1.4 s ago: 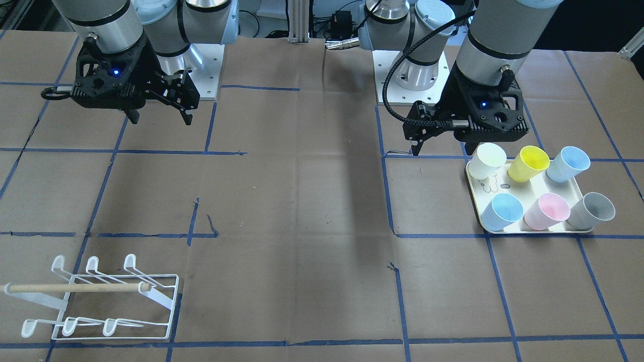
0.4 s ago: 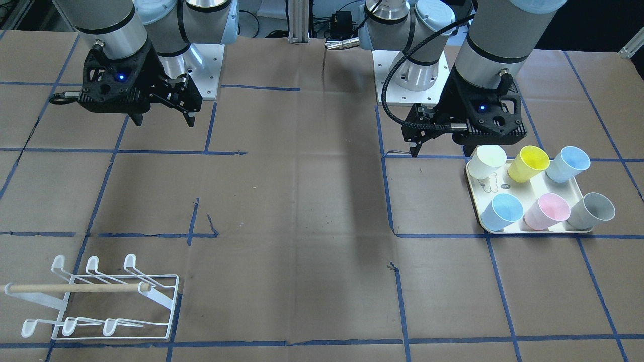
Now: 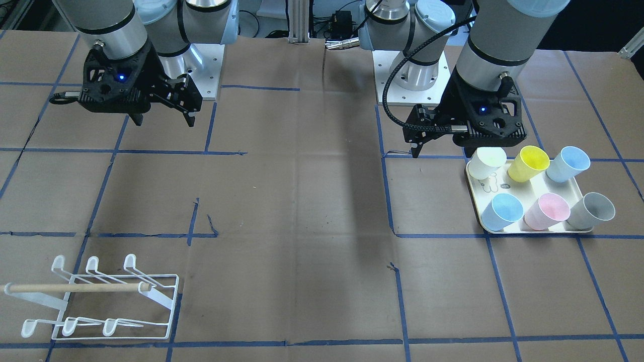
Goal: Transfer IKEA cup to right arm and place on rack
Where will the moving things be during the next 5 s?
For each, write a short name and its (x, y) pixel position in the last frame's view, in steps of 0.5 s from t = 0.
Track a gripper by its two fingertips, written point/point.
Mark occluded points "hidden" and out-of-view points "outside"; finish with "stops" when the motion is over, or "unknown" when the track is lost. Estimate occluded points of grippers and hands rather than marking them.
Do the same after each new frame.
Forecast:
light blue cup: (501, 211) (501, 211) (501, 211) (501, 211) (501, 211) (501, 211) (501, 212) (501, 212) (504, 212) (518, 212) (550, 206)
robot's left gripper: (465, 154)/(417, 155) (487, 154)/(441, 155) (541, 148)/(499, 149) (554, 161)/(514, 163) (532, 185)/(495, 187) (517, 201)/(482, 202) (507, 205)/(473, 205) (506, 205)/(475, 206) (494, 207)/(489, 207) (506, 205)/(505, 205) (545, 193)/(544, 193)
robot's right gripper: (191, 123)/(144, 122) (191, 123)/(144, 122) (191, 124)/(144, 123) (191, 125)/(144, 124) (190, 125)/(144, 124) (191, 126)/(144, 125) (200, 137)/(154, 138) (217, 154)/(177, 155) (238, 157)/(207, 165) (241, 145)/(224, 159) (238, 133)/(228, 152)

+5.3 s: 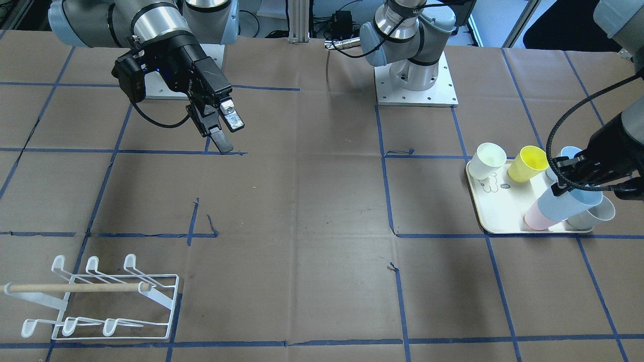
light blue cup: (569, 202) (528, 230) (487, 258) (421, 257) (376, 235) (334, 211) (293, 186) stops
robot's left gripper: (555, 192)/(554, 192) (527, 218)/(526, 218) (476, 238)/(475, 238) (412, 234)/(410, 233) (338, 198)/(337, 197) (301, 172)/(300, 171) (292, 165)/(291, 164) stops
robot's right gripper: (238, 131)/(229, 151) (236, 128)/(229, 150) (230, 127)/(226, 149) (226, 133)/(231, 149) (223, 139)/(234, 149) (223, 146)/(234, 153) (233, 164)/(242, 168) (243, 179)/(250, 180) (258, 186)/(263, 185) (274, 193)/(277, 191) (280, 197)/(282, 195)

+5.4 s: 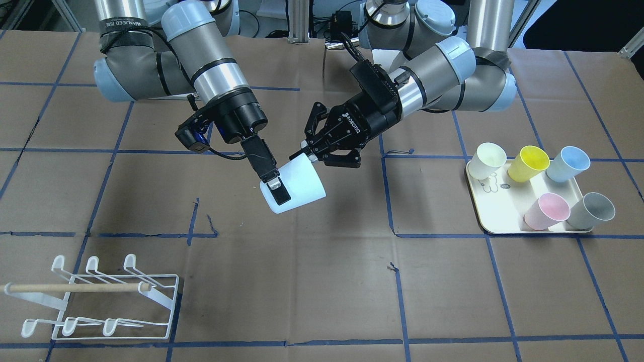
light blue cup: (293, 185) (293, 185) (293, 185) (284, 188) (221, 211) (158, 234) (111, 271) (89, 312) (87, 335) (88, 336) (108, 332)
robot's left gripper: (292, 164)/(291, 163) (292, 166)/(290, 163) (302, 176)/(286, 150) (332, 178)/(301, 137) (391, 197)/(351, 159) (456, 235)/(407, 208) (479, 247)/(429, 237) (469, 207)/(420, 204) (473, 145)/(425, 144) (485, 130)/(438, 131) (528, 122)/(485, 127)
robot's right gripper: (284, 200)/(285, 198) (285, 200)/(286, 198) (285, 200)/(286, 198) (282, 202)/(282, 201) (224, 227)/(220, 229) (164, 245)/(147, 249) (107, 279)/(75, 283) (97, 323)/(57, 328) (101, 344)/(60, 349) (98, 346)/(59, 350) (106, 340)/(68, 344)

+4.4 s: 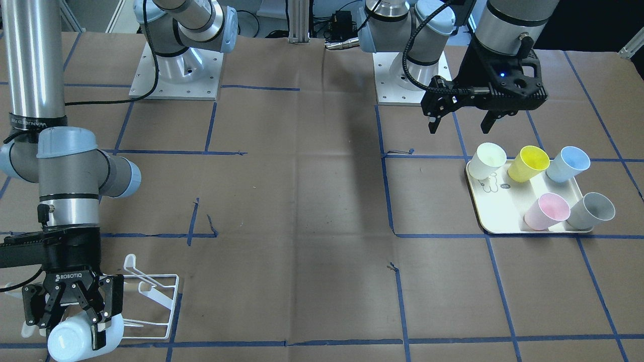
light blue cup: (86, 337) (105, 333) (120, 330) stops
white cup: (487, 161) (487, 161) (487, 161) (487, 161) (487, 161) (488, 161) (489, 162) (490, 163) (501, 166) (524, 177) (556, 199)
robot's left gripper: (481, 132)/(434, 132) (522, 124)/(479, 129) (538, 112)/(500, 115) (523, 125)/(488, 127) (505, 142)/(472, 143) (497, 152)/(465, 152) (494, 159)/(464, 158) (490, 159)/(474, 159) (488, 160)/(488, 160) (518, 157)/(517, 157) (566, 160)/(565, 160)
robot's right gripper: (97, 346)/(57, 350) (105, 341)/(68, 344) (111, 334)/(59, 339) (100, 319)/(42, 327) (107, 266)/(54, 276) (136, 204)/(98, 221) (170, 164)/(155, 186) (189, 148)/(190, 170) (189, 149)/(202, 168) (188, 156)/(204, 171) (187, 155)/(204, 171)

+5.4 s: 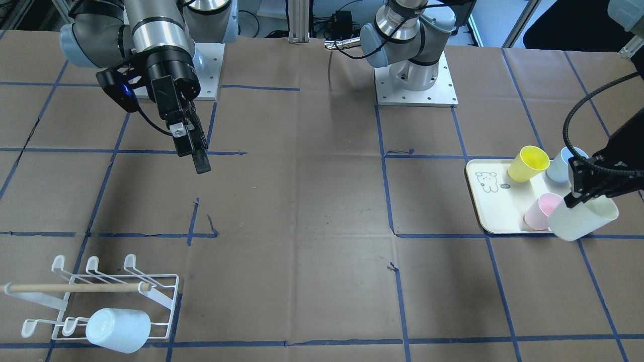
white cup: (584, 217) (512, 256) (430, 266) (364, 249) (333, 223) (302, 196) (289, 185) stops
robot's left gripper: (568, 203)/(567, 203) (512, 246)/(511, 245) (422, 242)/(421, 241) (342, 215)/(341, 214) (314, 186)/(313, 184) (292, 168)/(291, 167) (291, 163)/(290, 162) stops
robot's right gripper: (187, 156)/(204, 171) (188, 158)/(204, 172) (190, 168)/(206, 180) (192, 171)/(207, 181) (213, 177)/(224, 182) (236, 176)/(247, 177) (251, 180)/(261, 180) (264, 192)/(272, 190) (272, 193)/(278, 191) (278, 195)/(282, 193) (281, 196)/(284, 195)

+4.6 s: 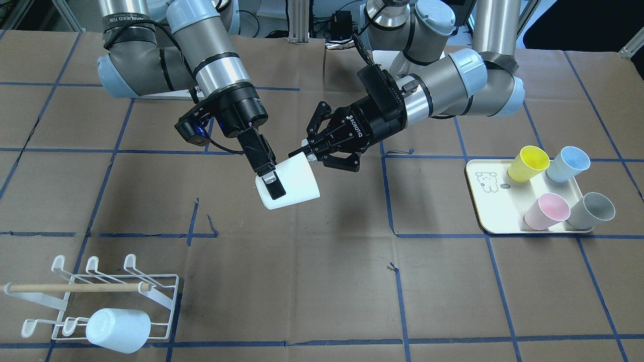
white cup: (288, 182) (288, 182) (288, 182) (278, 186) (210, 215) (144, 245) (94, 279) (44, 312) (10, 335) (16, 332) (22, 329)
robot's left gripper: (290, 161)/(290, 160) (291, 162)/(289, 159) (302, 174)/(287, 146) (333, 189)/(306, 144) (401, 212)/(364, 170) (451, 247)/(403, 214) (468, 258)/(417, 241) (468, 208)/(417, 201) (471, 164)/(423, 161) (475, 147)/(427, 145) (474, 146)/(426, 145)
robot's right gripper: (278, 195)/(282, 193) (282, 196)/(284, 194) (282, 195)/(285, 194) (278, 199)/(281, 198) (218, 229)/(221, 229) (138, 255)/(130, 257) (63, 283)/(44, 281) (13, 323)/outside outside outside (15, 345)/outside

